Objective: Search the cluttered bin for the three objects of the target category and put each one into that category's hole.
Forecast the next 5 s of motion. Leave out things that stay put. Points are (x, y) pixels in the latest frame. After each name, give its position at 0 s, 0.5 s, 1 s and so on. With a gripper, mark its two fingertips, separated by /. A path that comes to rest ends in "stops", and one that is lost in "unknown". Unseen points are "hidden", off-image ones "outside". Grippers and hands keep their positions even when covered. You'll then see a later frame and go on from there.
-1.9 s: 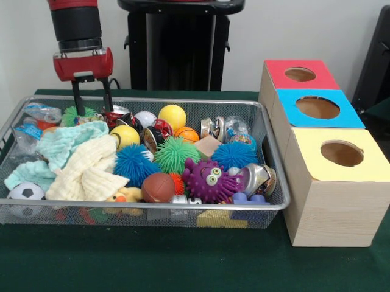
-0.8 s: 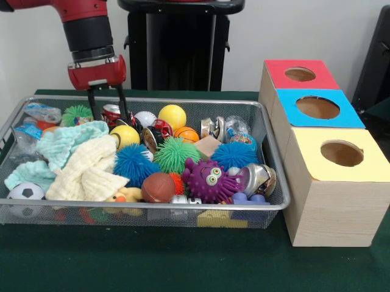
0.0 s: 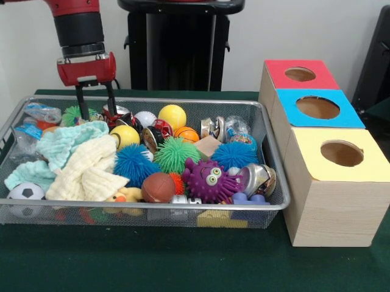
gripper: (105, 115)/(85, 118) (110, 119)/(89, 122) (111, 125)/(91, 128) (103, 126)/(82, 128) (102, 127)/(81, 130) (95, 130)/(95, 130) (95, 130)/(95, 130) (82, 119)/(82, 119) (75, 108)/(74, 108) (89, 107)/(66, 108) (98, 111)/(76, 113)

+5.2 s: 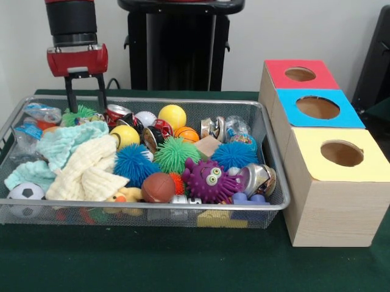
crushed red can: (118, 115) (118, 116) (118, 116) (119, 117) (120, 119) (114, 119) (110, 117) stops
crushed black can: (129, 125) (129, 125) (129, 125) (133, 127) (143, 133) (140, 134) (134, 131) stops
red and black can: (157, 134) (157, 134) (157, 134) (162, 132) (173, 127) (169, 128) (161, 134) stops
gripper: (99, 111)/(77, 113) (110, 117)/(90, 120) (100, 115)/(79, 118) (127, 121)/(107, 124) (149, 127)/(130, 130) (140, 127)/(120, 130) (117, 108)/(97, 109) (115, 90)/(95, 90) (119, 93)/(100, 94) (110, 96)/(91, 97) (117, 97)/(98, 99)

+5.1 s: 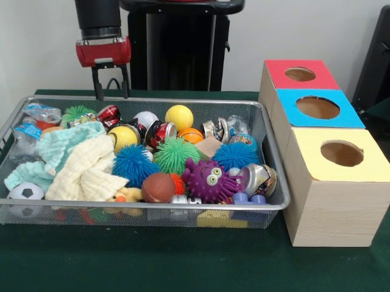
colorful crumpled paper: (84, 122) (84, 122) (84, 122) (84, 122) (84, 122) (84, 122) (85, 122) (89, 123) (91, 124) (98, 126) (105, 129)
gripper: (120, 98)/(100, 99) (119, 100)/(99, 102) (106, 108)/(86, 110) (109, 108)/(88, 111) (110, 108)/(89, 111) (107, 109)/(86, 112) (98, 118)/(78, 121) (103, 123)/(84, 126) (104, 123)/(84, 127) (116, 130)/(101, 133) (114, 132)/(114, 132)

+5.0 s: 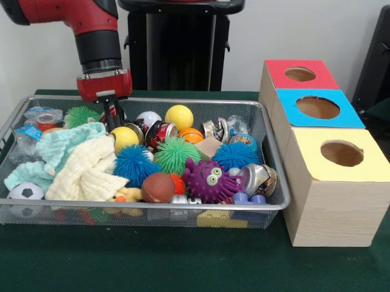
gripper: (114, 132)/(114, 132) (106, 129)/(106, 129) (95, 109)/(95, 109) (99, 94)/(99, 94) (124, 99)/(108, 100) (129, 102)/(109, 104) (118, 103)/(98, 104) (128, 113)/(108, 115) (123, 123)/(103, 124) (122, 123)/(103, 125) (120, 126)/(101, 127)

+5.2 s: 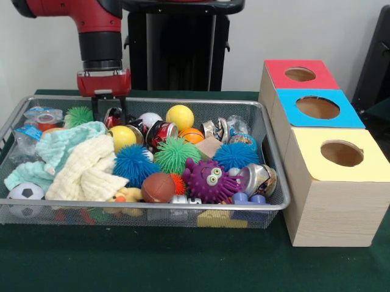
colorful crumpled paper: hidden hidden hidden hidden (102, 134) (102, 132) (103, 128) (108, 123) (117, 114) (126, 106) (133, 101)
yellow smiley ball: (121, 139) (120, 140) (120, 141) (120, 141) (120, 141) (121, 140) (122, 139) (129, 138) (141, 137) (157, 143) (174, 160)
crushed red can: (115, 119) (110, 120) (108, 121) stops
crushed black can: (135, 131) (135, 131) (133, 130) (132, 130) (132, 130) (134, 130) (136, 130) (139, 128) (141, 126) (135, 127) (126, 128)
red and black can: (162, 134) (162, 134) (163, 134) (163, 134) (163, 134) (163, 135) (163, 135) (164, 135) (168, 133) (173, 130) (175, 129)
orange toy block: hidden hidden hidden hidden hidden hidden hidden (136, 148) (140, 143) (143, 138) (146, 133)
gripper: (119, 128)/(100, 129) (117, 137)/(97, 138) (113, 140)/(96, 141) (103, 140)/(103, 140) (104, 140)/(104, 140) (107, 136)/(107, 136) (109, 132)/(108, 131) (113, 124)/(113, 124) (124, 114)/(124, 114) (136, 105)/(135, 105) (141, 102)/(141, 102)

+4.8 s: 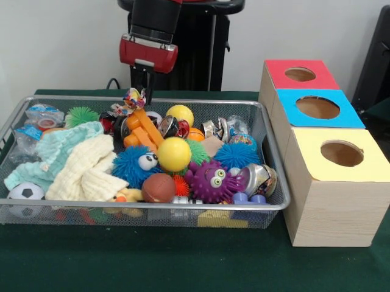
colorful crumpled paper: (130, 102) (142, 99) (161, 95) (188, 89) (191, 83) (231, 80) (250, 83) (260, 83) (283, 83) (304, 88) (325, 97)
yellow smiley ball: (174, 154) (172, 162) (169, 161) stops
red and black can: (174, 128) (173, 130) (166, 131) (157, 137) stops
orange toy block: (144, 134) (143, 132) (134, 135) (122, 148) stops
gripper: (139, 103)/(138, 103) (146, 99)/(146, 99) (174, 92)/(174, 92) (194, 85)/(194, 85) (198, 80)/(197, 79) (237, 76)/(237, 75) (258, 79)/(258, 79) (267, 79)/(267, 79) (288, 79)/(287, 79) (315, 84)/(315, 84) (336, 93)/(335, 93)

